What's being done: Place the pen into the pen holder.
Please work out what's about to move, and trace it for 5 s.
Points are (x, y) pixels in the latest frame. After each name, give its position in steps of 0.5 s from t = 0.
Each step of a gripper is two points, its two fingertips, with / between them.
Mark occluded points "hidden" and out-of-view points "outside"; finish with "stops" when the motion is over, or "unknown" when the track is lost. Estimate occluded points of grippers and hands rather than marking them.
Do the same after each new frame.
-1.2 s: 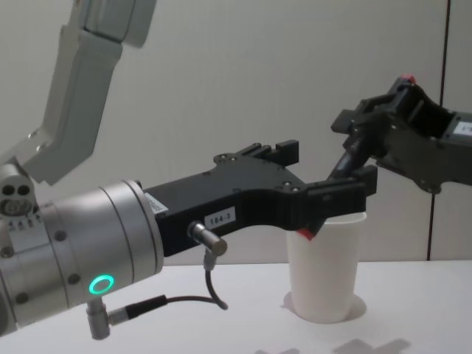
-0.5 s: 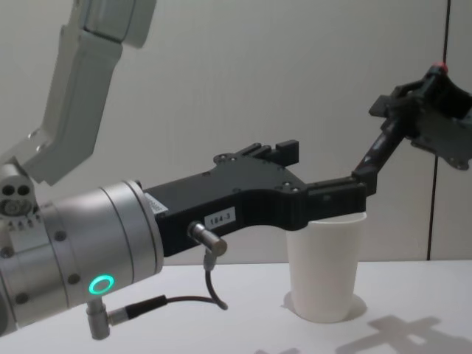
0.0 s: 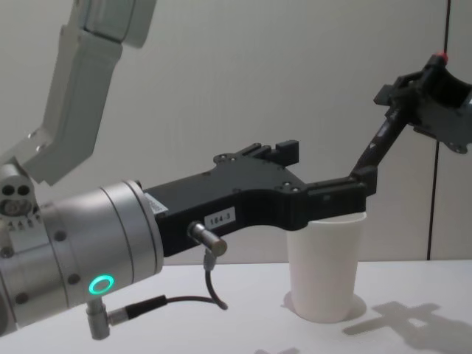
black marker with red ends: (393, 125) (386, 127) (373, 134) (360, 142) (349, 151) (342, 170) (336, 235) stops
left gripper: (368, 179)/(290, 152) (368, 179)/(290, 152) (368, 179)/(290, 152) (368, 179)/(290, 152) (368, 179)/(290, 152) (368, 179)/(290, 152) (368, 179)/(290, 152) (368, 179)/(290, 152) (368, 179)/(290, 152) (340, 180)/(265, 154) (312, 181)/(239, 157)
right gripper: (381, 95)/(391, 100) (373, 99)/(384, 103) (360, 107)/(370, 110) (345, 117)/(355, 120) (332, 125)/(344, 129) (323, 129)/(341, 135) (310, 126)/(346, 145) (305, 125)/(350, 146) (322, 114)/(367, 133) (343, 130)/(395, 143) (365, 146)/(423, 153)

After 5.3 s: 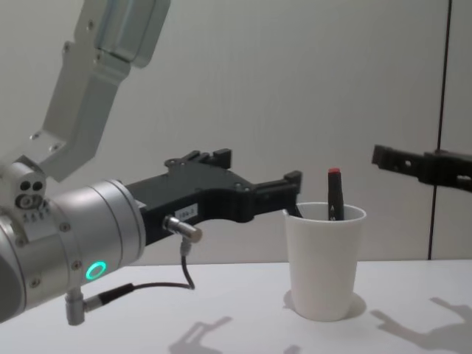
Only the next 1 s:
left gripper: (295, 182)/(224, 159) (251, 181)/(182, 158) (236, 180)/(166, 157)
right gripper: (378, 156)/(440, 159) (401, 185)/(466, 178) (408, 194)/(471, 184)

